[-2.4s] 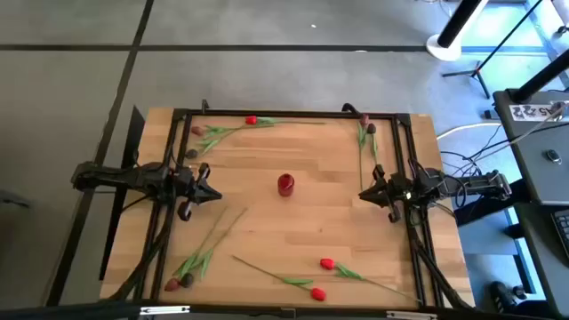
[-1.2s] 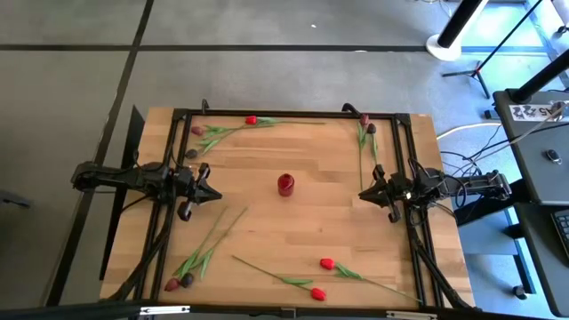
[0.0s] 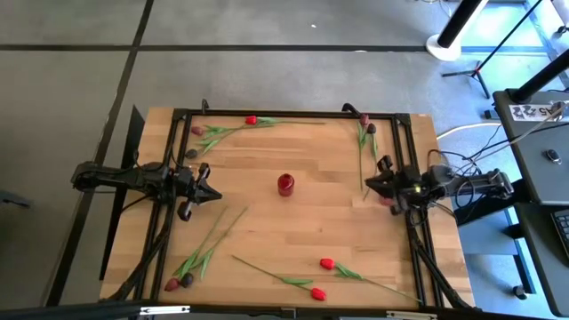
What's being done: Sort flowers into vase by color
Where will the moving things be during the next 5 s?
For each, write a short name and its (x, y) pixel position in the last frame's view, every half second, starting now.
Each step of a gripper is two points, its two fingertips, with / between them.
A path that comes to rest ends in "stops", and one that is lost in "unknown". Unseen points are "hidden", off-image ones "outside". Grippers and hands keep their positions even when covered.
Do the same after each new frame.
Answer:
purple tulip: (362, 145) (362, 145) (362, 145) (362, 145) (362, 145) (362, 145) (363, 145) (333, 133) (304, 137) (296, 134) (292, 140)
robot's left gripper: (222, 197)/(221, 198) (222, 197)/(222, 198) (222, 197)/(222, 198) (222, 197)/(221, 198) (222, 197)/(222, 198) (222, 197)/(221, 198) (222, 197)/(221, 198) (222, 197)/(221, 198) (221, 194)/(220, 195) (216, 189)/(215, 190) (220, 177)/(219, 181)
robot's right gripper: (363, 183)/(363, 181) (342, 164)/(349, 152) (338, 150)/(350, 143) (361, 158)/(374, 154) (355, 133)/(367, 133) (357, 125)/(365, 125) (359, 126)/(361, 126) (317, 113)/(317, 113) (301, 122)/(301, 122) (295, 120)/(295, 120) (286, 130)/(286, 130)

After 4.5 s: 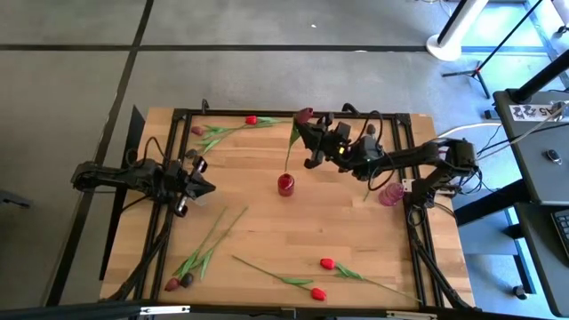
purple tulip: (296, 134) (292, 140) (284, 162) (274, 164) (269, 172) stops
purple tulip: (224, 130) (224, 130) (224, 130) (224, 130) (224, 130) (224, 130) (224, 130) (224, 129) (218, 97) (246, 94) (274, 127)
robot's left gripper: (216, 189)/(215, 190) (220, 177)/(219, 181) (229, 164)/(229, 169) (233, 131)/(237, 134) (225, 123)/(225, 123) (219, 126)/(220, 126) (213, 132)/(215, 125) (215, 136)/(216, 130) (218, 101)/(218, 101) (244, 87)/(244, 87) (279, 122)/(279, 122)
robot's right gripper: (295, 120)/(295, 120) (286, 130)/(286, 130) (276, 160)/(279, 150) (297, 168)/(302, 149) (331, 131)/(339, 114) (332, 130)/(337, 121) (334, 128)/(339, 119) (326, 135)/(330, 127) (326, 126)/(330, 114) (332, 107)/(337, 92) (326, 121)/(332, 104)

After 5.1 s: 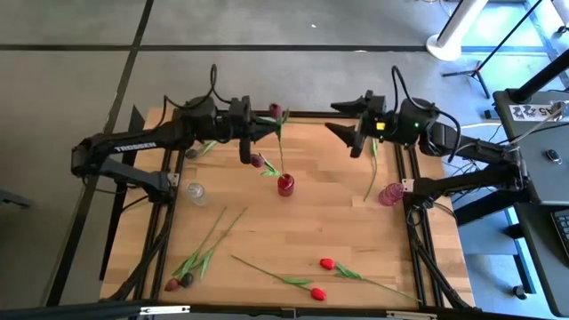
purple tulip: (279, 133) (285, 147) (285, 146) (291, 154) (297, 158) stops
robot's left gripper: (279, 126)/(279, 126) (286, 142)/(286, 142) (286, 140)/(286, 140) (287, 141)/(287, 143) (273, 141)/(271, 151) (240, 154)/(240, 163) (212, 220)/(216, 226) (199, 261)/(206, 269) (197, 288)/(208, 291) (187, 285)/(196, 288) (186, 267)/(191, 271)
robot's right gripper: (325, 124)/(331, 106) (326, 121)/(335, 105) (327, 120)/(336, 104) (327, 120)/(336, 104) (326, 125)/(335, 109) (334, 126)/(344, 111) (352, 105)/(366, 89) (361, 105)/(373, 90) (358, 119)/(366, 102) (372, 141)/(376, 121) (372, 140)/(377, 120)

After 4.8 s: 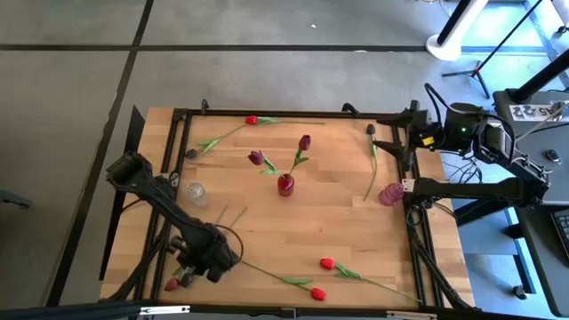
purple tulip: (193, 256) (193, 256) (193, 256) (196, 251) (226, 233) (257, 216) (287, 182) (313, 158) (327, 151) (326, 149) (328, 132)
robot's left gripper: (186, 269)/(192, 273) (180, 264)/(186, 270) (180, 264)/(186, 270) (184, 264)/(185, 264) (211, 232)/(211, 232) (259, 207)/(259, 207) (287, 165)/(287, 165) (312, 125)/(312, 125) (326, 125)/(326, 125) (324, 122)/(325, 128) (302, 118)/(307, 132)
robot's right gripper: (373, 143)/(377, 123) (367, 137)/(373, 119) (357, 137)/(363, 119) (358, 136)/(364, 117) (364, 122)/(373, 103) (364, 124)/(371, 110) (363, 127)/(365, 125) (343, 123)/(338, 133) (323, 142)/(321, 149) (322, 142)/(322, 142) (325, 131)/(325, 131)

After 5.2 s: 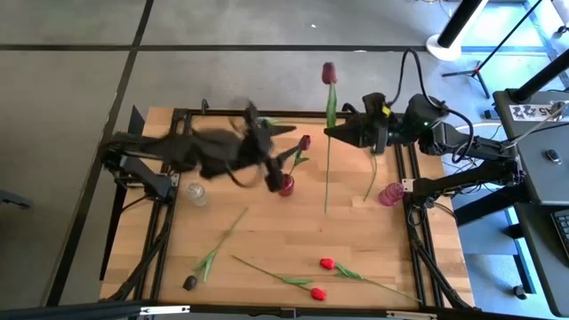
purple tulip: (330, 124) (328, 119) (328, 114) (310, 112) (293, 111) (277, 117) (270, 127) (273, 130) (281, 140) (282, 157) (281, 155)
robot's left gripper: (296, 126)/(302, 142) (325, 120)/(326, 134) (328, 112)/(331, 127) (329, 111)/(330, 115) (296, 109)/(296, 110) (281, 116)/(281, 117) (279, 136)/(279, 137) (281, 134)/(281, 134) (289, 144)/(289, 146) (283, 146)/(281, 153) (276, 137)/(274, 149)
robot's right gripper: (326, 133)/(326, 132) (321, 131)/(321, 130) (320, 125)/(320, 124) (317, 126)/(317, 122) (341, 135)/(340, 115) (354, 133)/(353, 115) (351, 124)/(354, 109) (351, 122)/(354, 107) (350, 126)/(353, 110) (337, 134)/(343, 119) (343, 138)/(354, 131)

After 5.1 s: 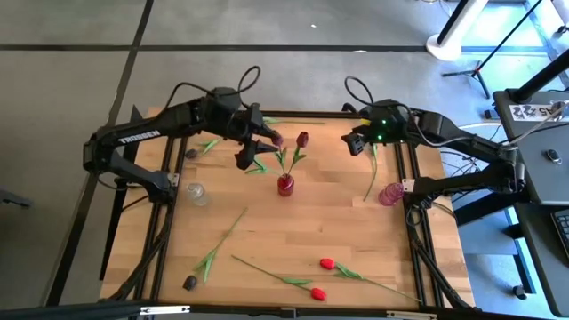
black tulip: (373, 156) (373, 156) (373, 156) (373, 156) (370, 157) (361, 151) (372, 140) (395, 143) (409, 154) (406, 169) (405, 178)
robot's left gripper: (279, 138)/(278, 149) (292, 143)/(291, 149) (287, 125)/(287, 129) (272, 106)/(272, 110) (251, 103)/(251, 107) (223, 125)/(221, 129) (213, 138)/(212, 142) (224, 112)/(223, 116) (214, 88)/(212, 91) (216, 84)/(215, 86) (231, 88)/(232, 90)
robot's right gripper: (342, 138)/(353, 131) (341, 137)/(351, 128) (358, 125)/(372, 122) (368, 133)/(381, 132) (372, 135)/(374, 135) (353, 132)/(354, 132) (368, 126)/(369, 126) (403, 127)/(403, 127) (416, 145)/(416, 145) (406, 167)/(406, 166) (409, 183)/(407, 175)

